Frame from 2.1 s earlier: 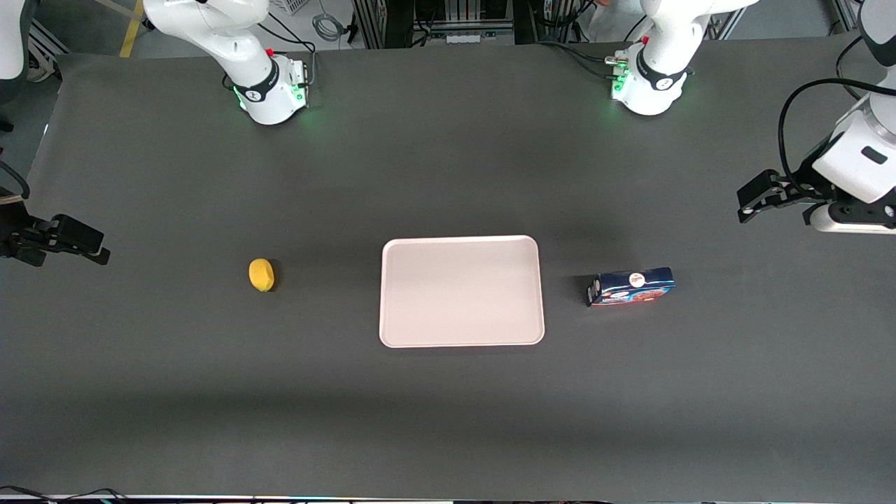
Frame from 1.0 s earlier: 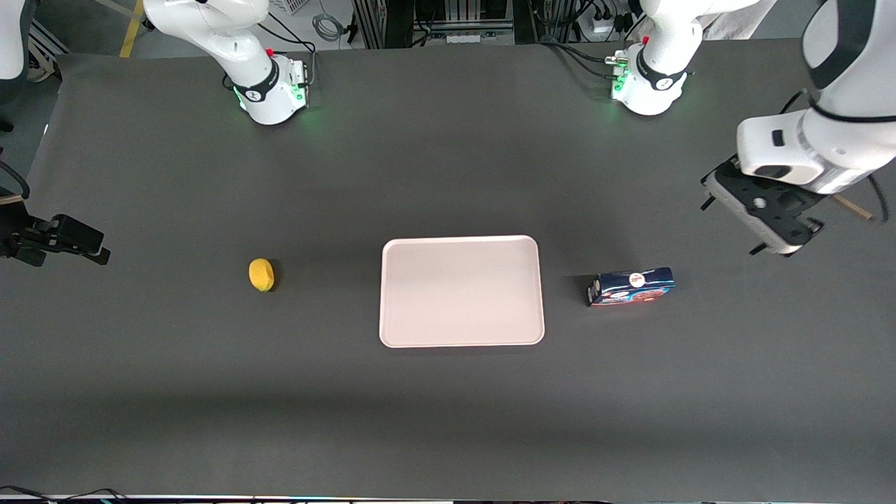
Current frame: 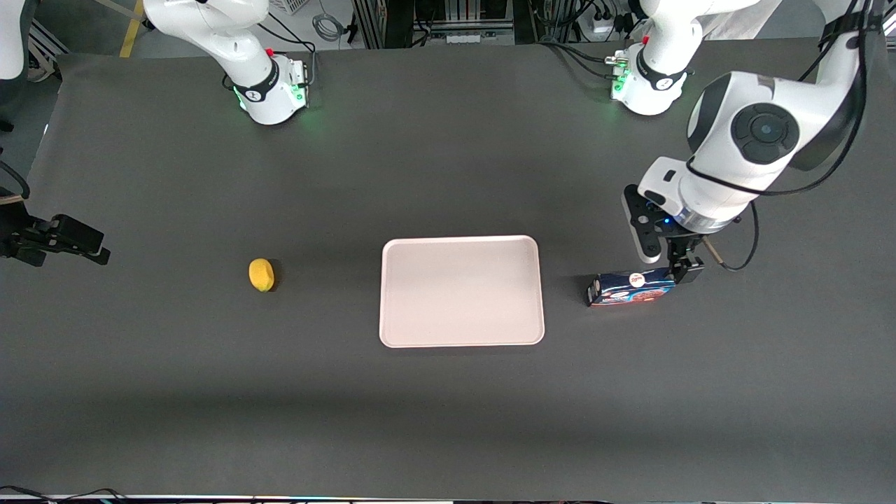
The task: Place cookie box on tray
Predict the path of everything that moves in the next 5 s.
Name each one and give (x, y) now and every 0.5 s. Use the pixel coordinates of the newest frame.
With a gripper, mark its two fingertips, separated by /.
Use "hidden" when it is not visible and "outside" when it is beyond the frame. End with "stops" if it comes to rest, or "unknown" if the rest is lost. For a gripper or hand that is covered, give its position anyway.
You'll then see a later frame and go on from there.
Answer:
right gripper: (645, 237)/(657, 277) (629, 253)/(638, 291) (624, 260)/(634, 295) (623, 269)/(634, 301) (620, 272)/(631, 301) (621, 275)/(630, 301) (623, 280)/(630, 301) (624, 286)/(633, 307) (633, 284)/(645, 305) (637, 269)/(656, 286) (616, 256)/(644, 266)

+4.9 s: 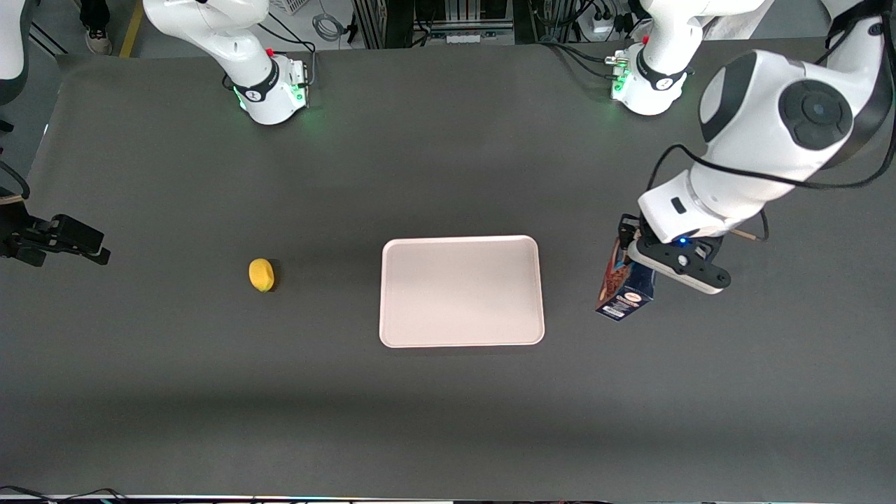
blue cookie box: (629, 273) (583, 271) (539, 274) (518, 279) stops
right gripper: (626, 255)/(654, 266) (576, 261)/(604, 266) (529, 275)/(554, 277) (507, 288)/(530, 289) (507, 293)/(531, 293) (507, 297)/(535, 297) (505, 297)/(543, 297) (524, 299)/(570, 299) (605, 296)/(662, 296) (744, 273)/(815, 271) (820, 234)/(891, 234)

